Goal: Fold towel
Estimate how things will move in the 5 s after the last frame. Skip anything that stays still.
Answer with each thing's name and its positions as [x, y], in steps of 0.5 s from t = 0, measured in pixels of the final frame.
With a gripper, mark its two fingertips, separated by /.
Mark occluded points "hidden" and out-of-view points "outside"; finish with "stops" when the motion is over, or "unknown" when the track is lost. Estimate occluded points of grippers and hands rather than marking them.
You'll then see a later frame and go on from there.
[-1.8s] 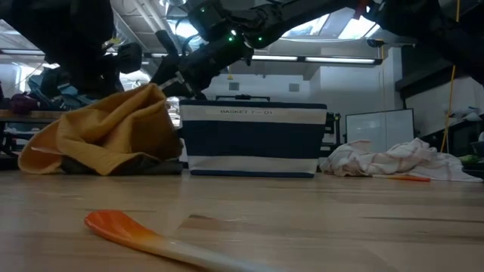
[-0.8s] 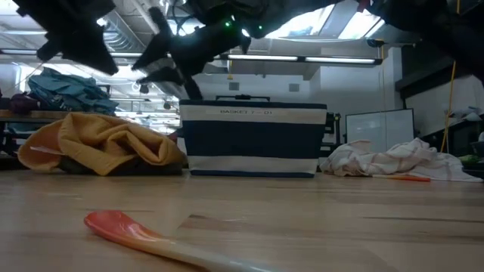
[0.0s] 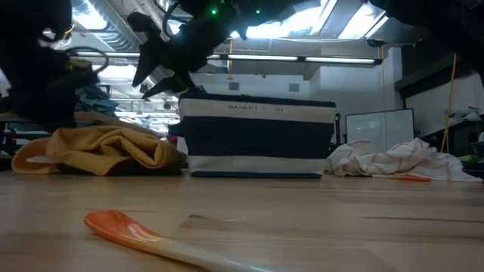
white checkered towel: [395, 161] [395, 161] [395, 161] [395, 161] [395, 161] [395, 161] [395, 161] [395, 161] [395, 161] [394, 158] [389, 152]
robot's left gripper: [76, 145]/[76, 145] [65, 164]/[65, 164] [113, 103]/[113, 103] [134, 75]/[135, 75] stops
robot's right gripper: [137, 86]/[146, 97] [139, 59]/[146, 71] outside/[158, 12] [265, 10]/[275, 16] [300, 47]/[310, 49] [345, 109]/[354, 106] [365, 149]/[373, 146] [370, 147]/[376, 143] [347, 150]/[355, 147] [354, 149]/[355, 149] [356, 119]/[356, 119]

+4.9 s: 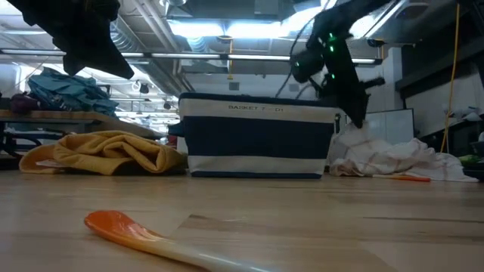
white checkered towel: [393, 156] [372, 133] [364, 113] [366, 97] [373, 91] [377, 90] [370, 93] [371, 93] [373, 92] [377, 91] [380, 91]
robot's left gripper: [133, 77]/[133, 77] [133, 77]/[133, 76] [162, 36]/[162, 35] outside outside outside outside outside [276, 5]/outside [262, 55]/[266, 53] [260, 91]/[265, 93]
robot's right gripper: [360, 129]/[361, 129] [313, 59]/[313, 59] outside outside outside outside outside outside outside outside outside

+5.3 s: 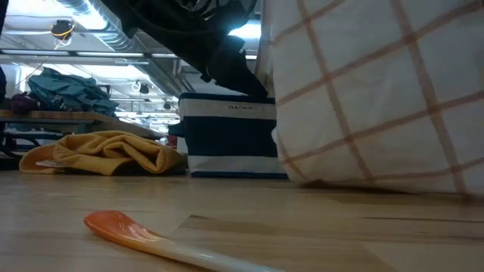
white checkered towel: [382, 91] [382, 91] [379, 89] [306, 102] [155, 102] [241, 90] [289, 89] [251, 88] [231, 87] [218, 88] [230, 84]
robot's left gripper: [260, 95]/[265, 96] [263, 91]/[266, 93] [251, 54]/[252, 54] outside outside outside outside outside outside outside outside

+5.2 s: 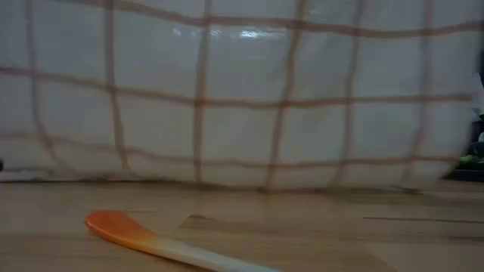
white checkered towel: [234, 83] [242, 98] [242, 121] [236, 129] [226, 137] [215, 148] [211, 156] [223, 156] [235, 166] [237, 195] [238, 212]
robot's left gripper: outside outside outside outside outside outside [57, 24]/[57, 24] [18, 1]/[18, 1] outside outside outside
robot's right gripper: outside outside outside outside outside [297, 1]/[297, 1] [349, 63]/[349, 63] [430, 85]/[430, 85] outside outside outside

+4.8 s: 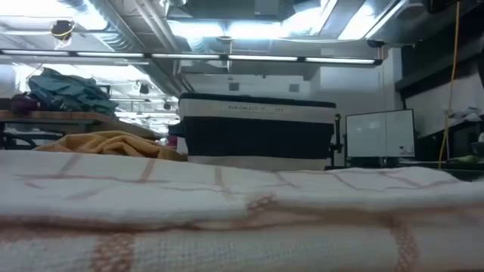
white checkered towel: [238, 212] [238, 212] [235, 210] [219, 204] [252, 201] [276, 193] [277, 190] [276, 192] stops
robot's left gripper: outside outside outside outside [207, 222]/[207, 222] [318, 151]/[321, 147] [309, 153]/[316, 145] [334, 135]/[341, 130] [295, 27]/[293, 11] [118, 62]/[76, 53] [106, 86]/[48, 82]
robot's right gripper: outside outside outside [381, 205]/[383, 205] [364, 188]/[365, 188] [381, 182]/[382, 181] [387, 187]/[396, 180] [417, 165]/[424, 151] outside [369, 91]/[419, 117] outside

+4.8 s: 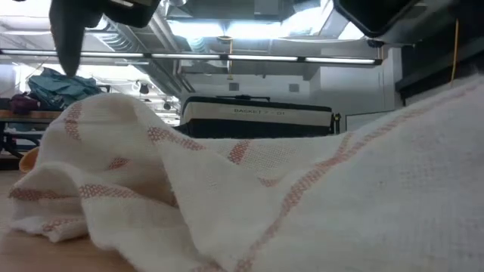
white checkered towel: [276, 193] [272, 195] [272, 197] [270, 200] [266, 199] [256, 156] [254, 126] [302, 126] [343, 138] [359, 157] [361, 162]
robot's left gripper: [80, 75]/[12, 69] [117, 128]/[61, 130] [104, 202]/[43, 220] [104, 219]/[43, 240] [87, 226]/[84, 227] [51, 143]/[50, 144] outside [182, 19]/[182, 19] [258, 72]/[258, 72] [306, 99]/[303, 103] [307, 81]/[307, 87]
robot's right gripper: [449, 37]/outside outside outside outside outside [371, 200]/[384, 211] outside [456, 29]/[460, 30] outside [455, 93]/[464, 92] [451, 94]/[481, 94]

